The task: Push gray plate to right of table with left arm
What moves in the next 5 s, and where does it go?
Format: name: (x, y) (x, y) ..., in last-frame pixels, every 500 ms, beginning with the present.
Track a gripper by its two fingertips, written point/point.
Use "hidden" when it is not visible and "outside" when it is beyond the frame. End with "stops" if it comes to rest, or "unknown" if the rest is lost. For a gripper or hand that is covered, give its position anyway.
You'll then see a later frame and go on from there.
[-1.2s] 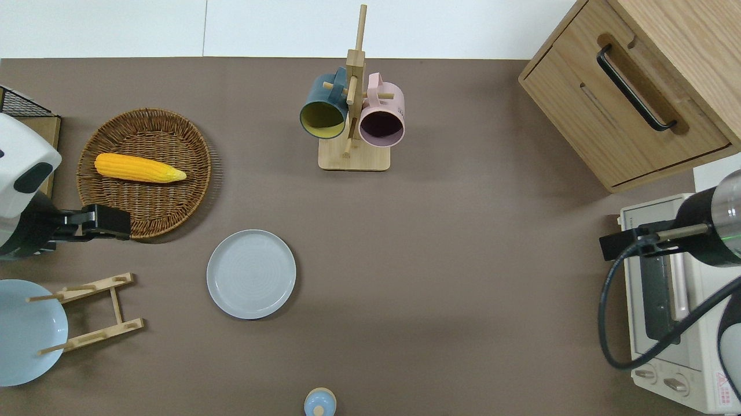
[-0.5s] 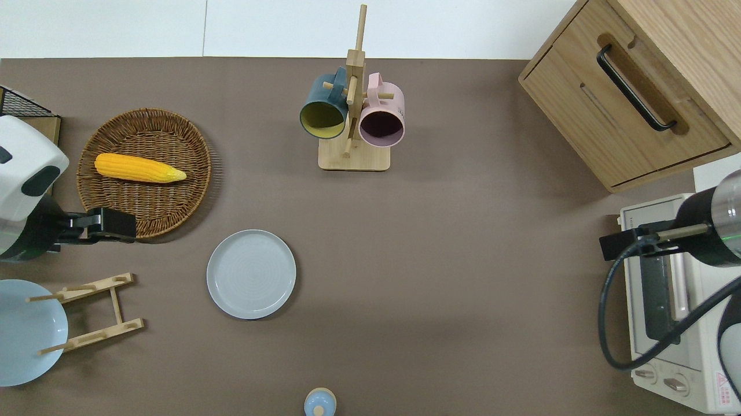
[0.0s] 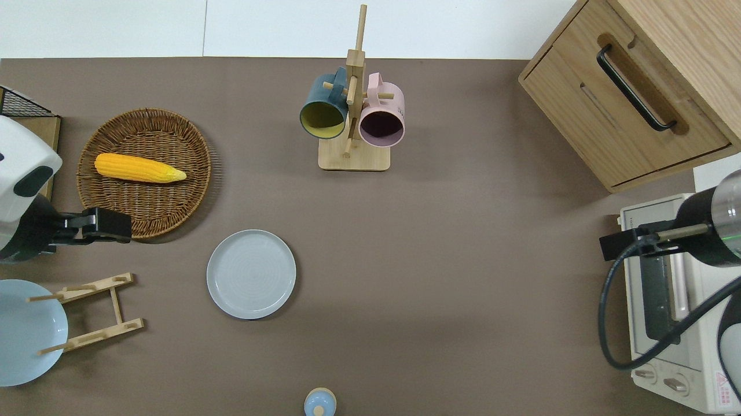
gray plate: (251, 274) (251, 274) (251, 274) (251, 274) (251, 274) (251, 274) (251, 274) (251, 274) (263, 274) (291, 275) (329, 276)
left gripper: (131, 221)/(131, 236) (128, 221)/(128, 236) (127, 221)/(127, 236) (172, 243)/(172, 256) (183, 250)/(183, 262) (200, 259)/(200, 270) (214, 266)/(214, 277) (221, 270)/(221, 281) (234, 272)/(235, 281) (266, 272)/(267, 282) (306, 275)/(308, 284)

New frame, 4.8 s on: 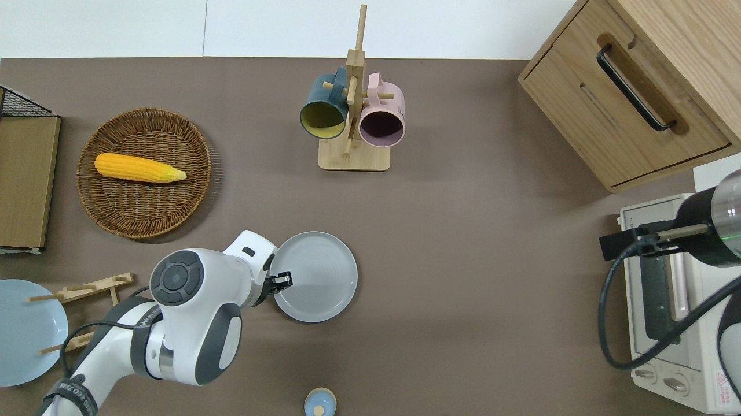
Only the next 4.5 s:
gray plate: (314, 276) (353, 276) (370, 276) (406, 275) (423, 274) stops
left gripper: (291, 274)/(292, 283) (330, 277)/(332, 285) (348, 278)/(351, 287) (387, 277)/(389, 285) (402, 276)/(404, 284) (413, 275)/(415, 283) (355, 259)/(357, 267) (293, 241)/(293, 251) (218, 226)/(218, 236) (173, 218)/(173, 230)

